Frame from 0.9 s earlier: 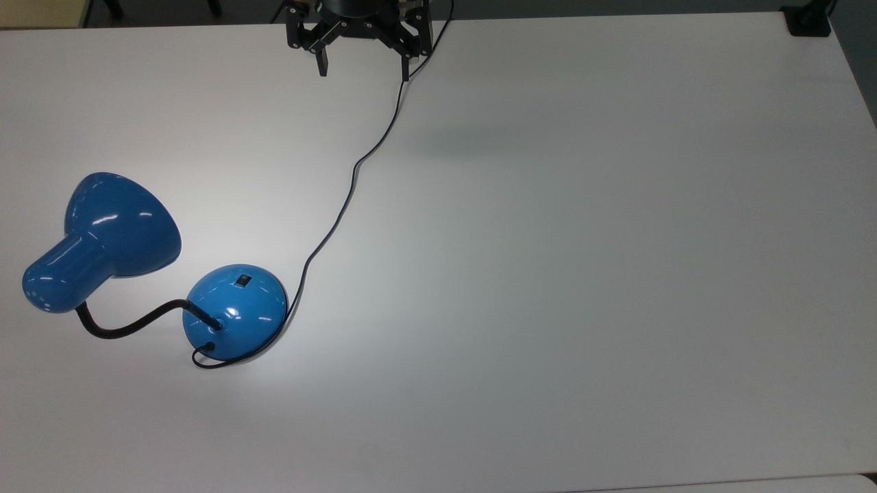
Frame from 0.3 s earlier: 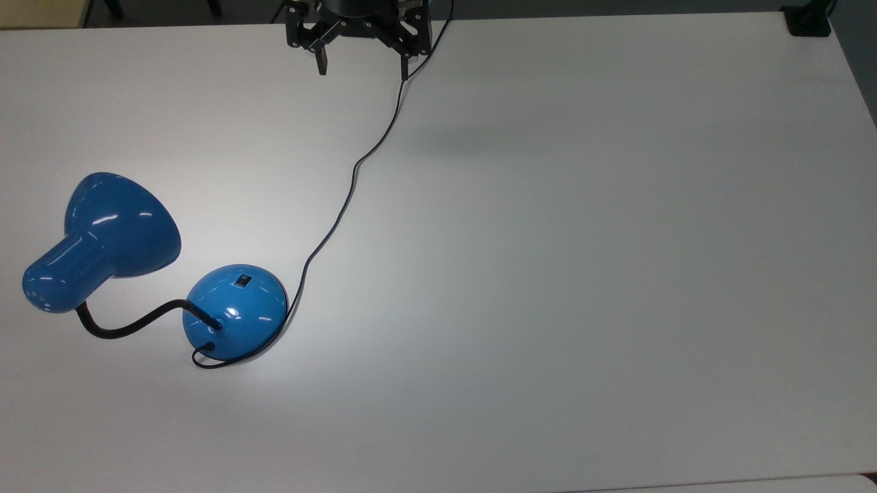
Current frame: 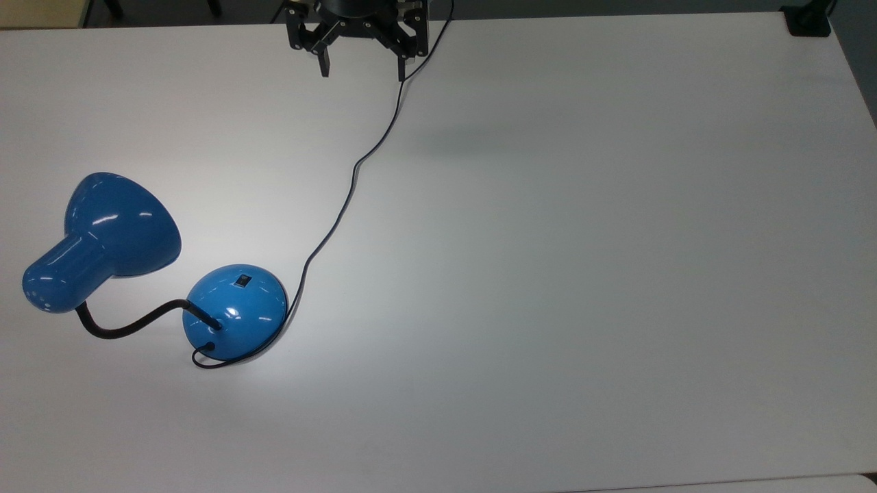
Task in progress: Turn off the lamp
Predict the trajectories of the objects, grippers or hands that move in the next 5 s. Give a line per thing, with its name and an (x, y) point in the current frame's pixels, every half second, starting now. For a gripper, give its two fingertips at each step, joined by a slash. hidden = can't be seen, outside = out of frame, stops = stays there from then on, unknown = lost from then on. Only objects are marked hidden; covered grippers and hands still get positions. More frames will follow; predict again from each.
gripper: (328, 71)/(399, 75) (359, 80)/(363, 80) (360, 83)/(361, 83) (316, 141)/(317, 141) (282, 207)/(283, 207) (274, 242)/(274, 242) (269, 259)/(269, 259) (255, 272)/(255, 272) (246, 272)/(246, 273) stops

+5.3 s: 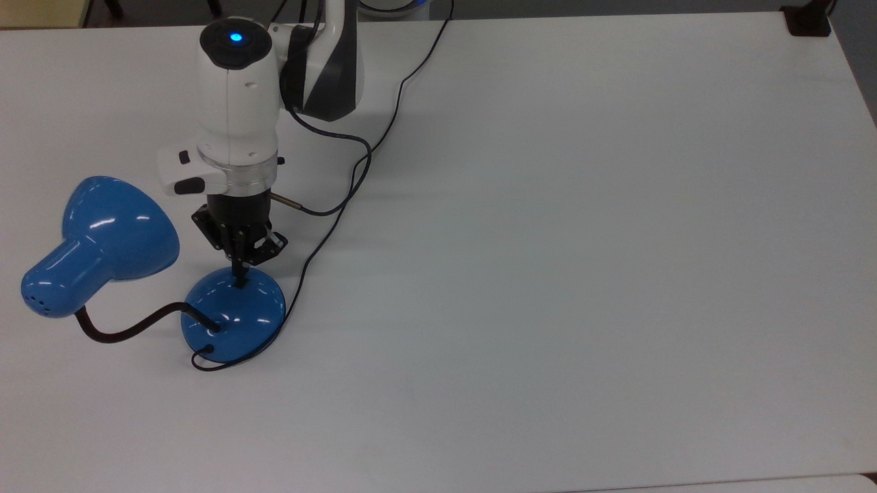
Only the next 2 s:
gripper: (240, 275)/(241, 275) (271, 227)/(272, 227) (354, 169)/(355, 169) (354, 98)/(366, 99) (317, 68)/(386, 76)

